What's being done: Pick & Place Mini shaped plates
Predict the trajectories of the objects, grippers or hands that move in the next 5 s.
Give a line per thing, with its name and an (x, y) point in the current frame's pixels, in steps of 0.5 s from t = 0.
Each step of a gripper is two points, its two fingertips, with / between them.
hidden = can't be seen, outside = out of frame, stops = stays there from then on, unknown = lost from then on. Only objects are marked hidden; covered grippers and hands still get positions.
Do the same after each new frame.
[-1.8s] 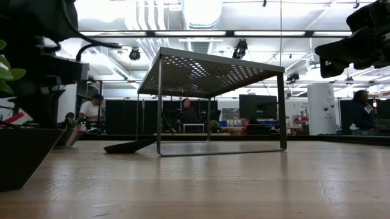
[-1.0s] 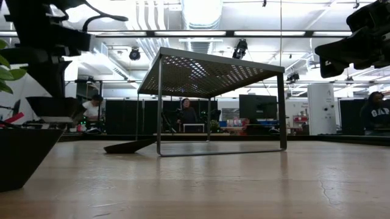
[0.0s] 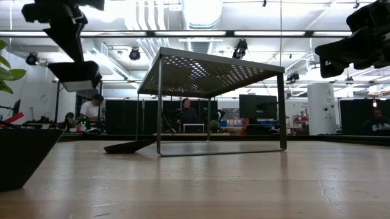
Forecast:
black square mini dish: (75, 75) (93, 67) (111, 58) (130, 50) (155, 45) (167, 47) (171, 53) (175, 58) (175, 58) hidden hidden
robot's left gripper: (86, 61)/(86, 61) (100, 46)/(100, 46) (116, 37)/(116, 37) (138, 30)/(138, 30) (161, 21)/(161, 21) (172, 26)/(172, 26) (180, 40)/(180, 40) (179, 45)/(179, 45) (178, 46)/(180, 47) (179, 38)/(185, 36) (169, 14)/(170, 6)

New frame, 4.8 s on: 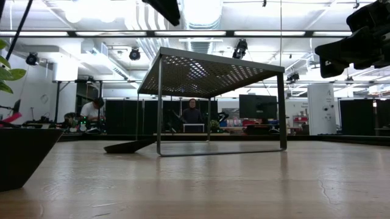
black square mini dish: (17, 157) (17, 157) (17, 157) (17, 157) (17, 157) (17, 157) (17, 157) (18, 156) (21, 155) (26, 144) (69, 68)
robot's left gripper: (179, 22)/(182, 16) (146, 16)/(144, 3) (56, 19)/outside outside outside outside outside outside outside outside outside

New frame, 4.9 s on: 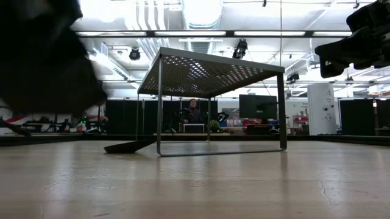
black square mini dish: (51, 84) (139, 2) (159, 41) hidden hidden hidden hidden hidden hidden hidden hidden
robot's left gripper: (28, 11)/(28, 11) outside (169, 26)/(169, 26) (184, 43)/(184, 43) (181, 50)/(181, 50) (179, 52)/(182, 52) (165, 34)/(169, 29) (133, 79)/(138, 74) (133, 119)/(134, 119) (137, 136)/(137, 140) (134, 146)/(133, 147)

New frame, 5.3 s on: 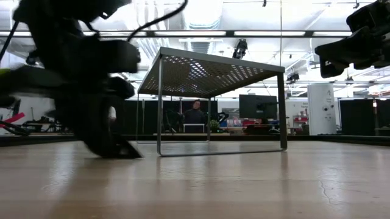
black teardrop mini dish: (118, 149) (37, 151) (45, 145) (60, 139) (75, 134) (89, 114) (109, 76) (155, 21) hidden hidden hidden
robot's left gripper: (110, 154)/(110, 154) (18, 143)/(18, 143) (57, 129)/(57, 129) (91, 126)/(91, 126) (108, 121)/(108, 120) (116, 94)/(116, 94) (137, 58)/(138, 57) outside outside outside outside

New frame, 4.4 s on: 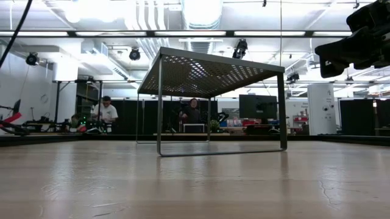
black teardrop mini dish: hidden hidden hidden hidden hidden (179, 1) (148, 12) (96, 32) (83, 82) (69, 133) (63, 153)
robot's left gripper: outside outside outside outside outside outside outside outside (127, 80)/(127, 80) (90, 138)/(92, 137) (101, 129)/(122, 111)

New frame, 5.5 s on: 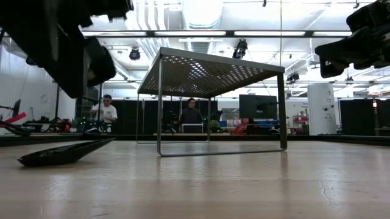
black teardrop mini dish: (63, 153) (63, 153) (63, 153) (63, 153) (63, 153) (65, 153) (67, 153) (74, 155) stops
robot's left gripper: (87, 80)/(70, 48) (67, 124)/(41, 121) (91, 120)/(66, 125) (89, 118)/(61, 126) (81, 134)/(53, 143) (87, 131)/(67, 141) (81, 130)/(60, 142) (89, 120)/(66, 133) (76, 115)/(55, 126) (66, 134)/(46, 144) (73, 143)/(54, 154)

